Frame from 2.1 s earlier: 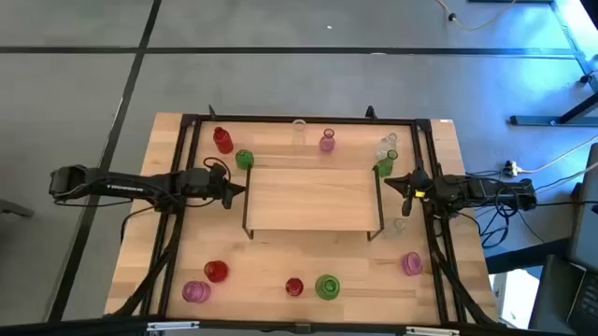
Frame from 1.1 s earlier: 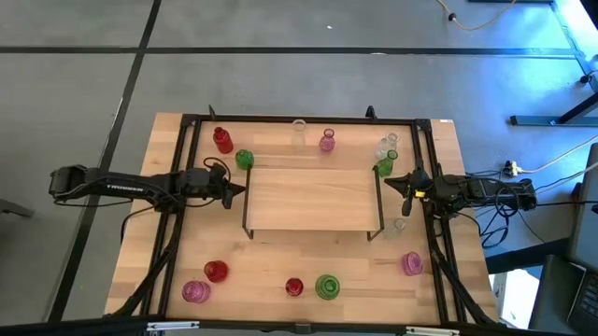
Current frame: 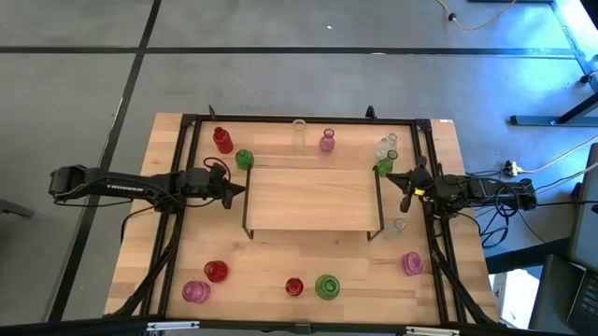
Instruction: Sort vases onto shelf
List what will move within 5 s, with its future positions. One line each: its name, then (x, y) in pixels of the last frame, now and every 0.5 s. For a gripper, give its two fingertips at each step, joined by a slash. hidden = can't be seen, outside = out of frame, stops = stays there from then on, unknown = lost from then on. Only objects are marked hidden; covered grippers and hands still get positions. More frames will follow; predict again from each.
robot's left gripper: (246, 189)/(246, 189) (246, 189)/(246, 189) (251, 184)/(251, 184) (249, 193)/(249, 193) (246, 179)/(246, 179) (226, 142)/(226, 142) (194, 126)/(194, 126) (216, 102)/(216, 102) (220, 114)/(220, 114) (221, 120)/(221, 120) (221, 119)/(221, 119)
robot's right gripper: (386, 176)/(386, 176) (387, 174)/(387, 174) (392, 160)/(392, 160) (410, 143)/(410, 143) (413, 140)/(413, 140) (422, 133)/(422, 133) (429, 120)/(428, 118) (393, 85)/(403, 80) (400, 101)/(407, 100) (398, 142)/(405, 140) (391, 144)/(397, 143)

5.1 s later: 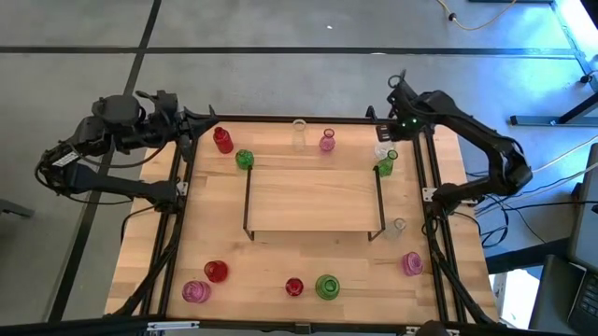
clear glass vase: (386, 147) (385, 146) (381, 147) (373, 133) (363, 129) (356, 152) (363, 169) (368, 179) stops
robot's left gripper: (221, 119)/(221, 119) (233, 124)/(233, 124) (236, 127)/(236, 127) (236, 127)/(236, 127) (235, 126)/(235, 126) (243, 129)/(243, 129) stops
robot's right gripper: (393, 139)/(399, 139) (393, 134)/(399, 134) (386, 143)/(390, 143) (390, 132)/(390, 132) (376, 126)/(377, 126) (353, 155)/(353, 154) (372, 165)/(373, 164) (376, 174)/(376, 174) (373, 170)/(373, 169) stops

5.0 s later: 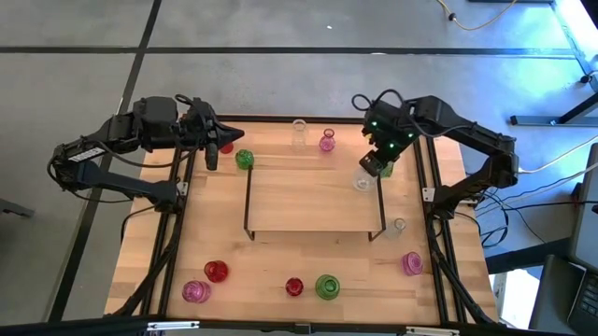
green glass vase: (386, 164) (386, 164) (386, 164) (386, 164) (386, 164) (386, 164) (385, 164) (384, 163) (383, 164) (382, 142) (363, 112)
robot's left gripper: (244, 133)/(244, 133) (245, 133)/(245, 133) (246, 133)/(246, 133) (251, 137)/(251, 137) (254, 139)/(254, 139) stops
robot's right gripper: (370, 168)/(373, 165) (371, 165)/(375, 162) (374, 151)/(378, 148) (406, 187)/(411, 186) (403, 167)/(408, 168) (408, 147)/(413, 149) (399, 151)/(404, 153) (389, 154)/(394, 156) (386, 160)/(390, 160) (391, 143)/(391, 143) (385, 95)/(385, 95)

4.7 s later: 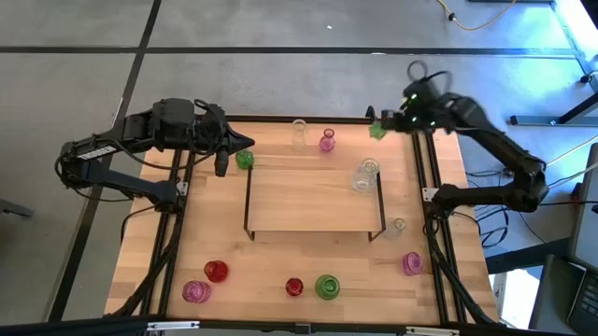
green glass vase: (381, 128) (350, 102) (327, 150) (326, 163) (332, 177) stops
robot's left gripper: (255, 143)/(255, 143) (256, 142)/(256, 142) (256, 147)/(256, 147) (256, 148)/(256, 148) (256, 148)/(256, 148) (256, 148)/(256, 148) (256, 148)/(256, 148) (256, 148)/(256, 148) (260, 150)/(260, 150) (270, 155)/(270, 155) (267, 153)/(267, 153)
robot's right gripper: (390, 124)/(391, 124) (362, 100)/(362, 100) (335, 145)/(335, 145) (332, 154)/(332, 154) (340, 170)/(340, 170) (340, 170)/(341, 169) (336, 167)/(339, 163) (337, 164)/(341, 161) (331, 127)/(335, 123) (329, 103)/(334, 101) (331, 117)/(336, 115)

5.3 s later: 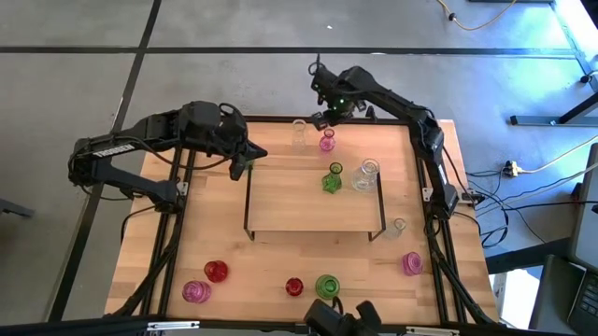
pink glass vase: (327, 141) (327, 141) (326, 144) (313, 148) (301, 152) (296, 153) (293, 154) (293, 158) (296, 166) stops
robot's left gripper: (267, 154)/(267, 154) (267, 154)/(267, 154) (267, 154)/(267, 154) (267, 154)/(267, 154) (268, 158)/(268, 158) (282, 150)/(283, 158) (293, 145)/(296, 159) (301, 151)/(304, 164) (303, 156)/(304, 163) stops
robot's right gripper: (333, 126)/(337, 124) (332, 134)/(336, 133) (329, 143)/(330, 142) (328, 124)/(328, 124) (307, 148)/(307, 148) (303, 148)/(303, 148) (300, 149)/(300, 149) (299, 157)/(299, 157) (303, 162)/(303, 162) stops

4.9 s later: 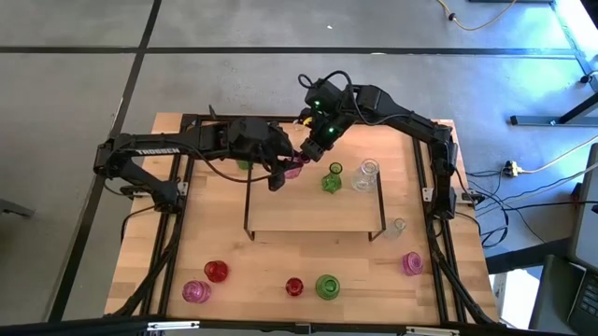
pink glass vase: (294, 167) (293, 166) (291, 162) (283, 164) (275, 165) (267, 166) (279, 167) (282, 170) (296, 175) stops
robot's left gripper: (303, 156)/(304, 164) (303, 156)/(305, 164) (302, 153)/(304, 163) (302, 154)/(304, 163) (299, 154)/(301, 162) (282, 154)/(285, 161) (296, 154)/(299, 161) (287, 157)/(289, 163) (305, 158)/(307, 164) (311, 162)/(312, 169) (311, 161)/(312, 168)
robot's right gripper: (299, 163)/(299, 163) (298, 164)/(298, 164) (292, 163)/(292, 163) (297, 162)/(297, 162) (294, 162)/(296, 159) (309, 146)/(311, 142) (343, 120)/(346, 115) (368, 112)/(371, 107) stops

